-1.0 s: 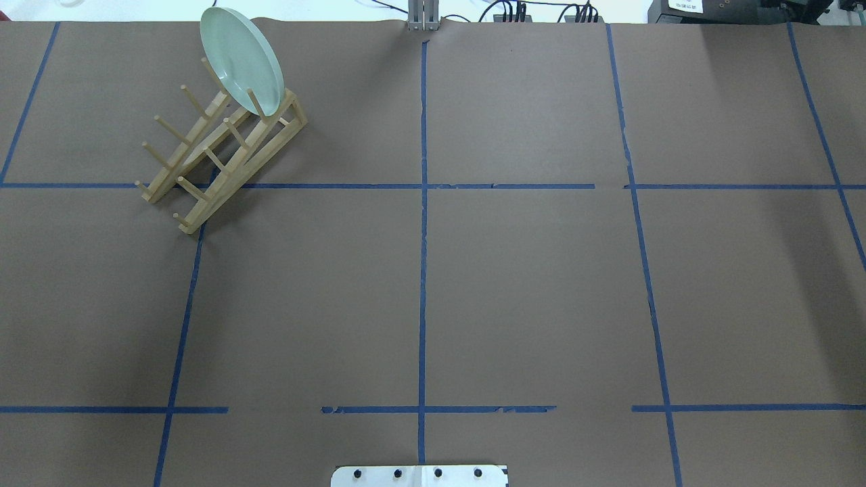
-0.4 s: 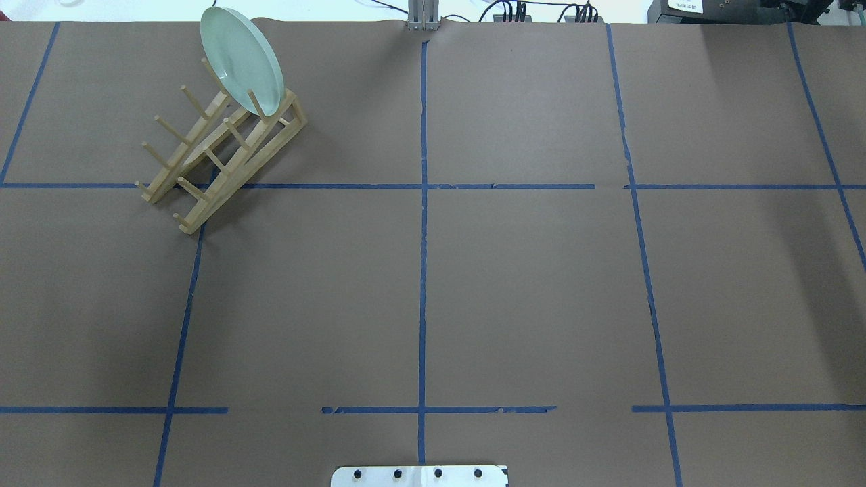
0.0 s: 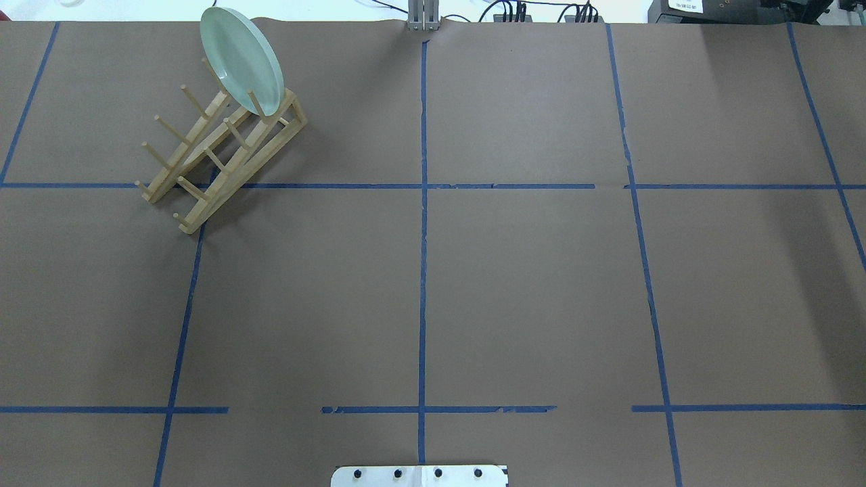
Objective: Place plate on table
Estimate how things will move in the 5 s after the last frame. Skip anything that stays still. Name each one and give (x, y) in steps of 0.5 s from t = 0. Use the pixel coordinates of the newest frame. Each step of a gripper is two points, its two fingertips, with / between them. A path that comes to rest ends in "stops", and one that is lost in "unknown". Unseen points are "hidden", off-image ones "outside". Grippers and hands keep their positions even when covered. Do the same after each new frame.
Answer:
pale green plate: (242, 61) (242, 61) (242, 61) (242, 61) (242, 61) (242, 61) (242, 61) (223, 30) (203, 8) (196, 28) (260, 165)
robot's left gripper: outside outside/(35, 13) (135, 39)/(169, 9) (204, 41)/outside (234, 52)/(253, 6) (245, 42)/(255, 20) (249, 27)/(249, 25) outside outside outside (310, 125)/(312, 124)

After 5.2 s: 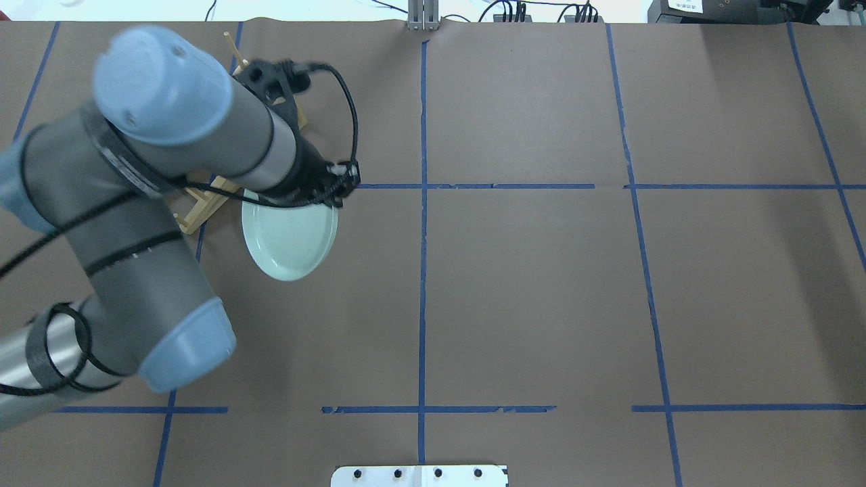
pale green plate: (290, 227) (278, 263) (277, 272) stops
robot's left gripper: (336, 211)/(337, 211) (325, 271)/(327, 271) (323, 294)/(324, 295) (306, 276)/(339, 289) (248, 153)/(304, 174) (88, 62)/(136, 92) outside outside outside outside outside

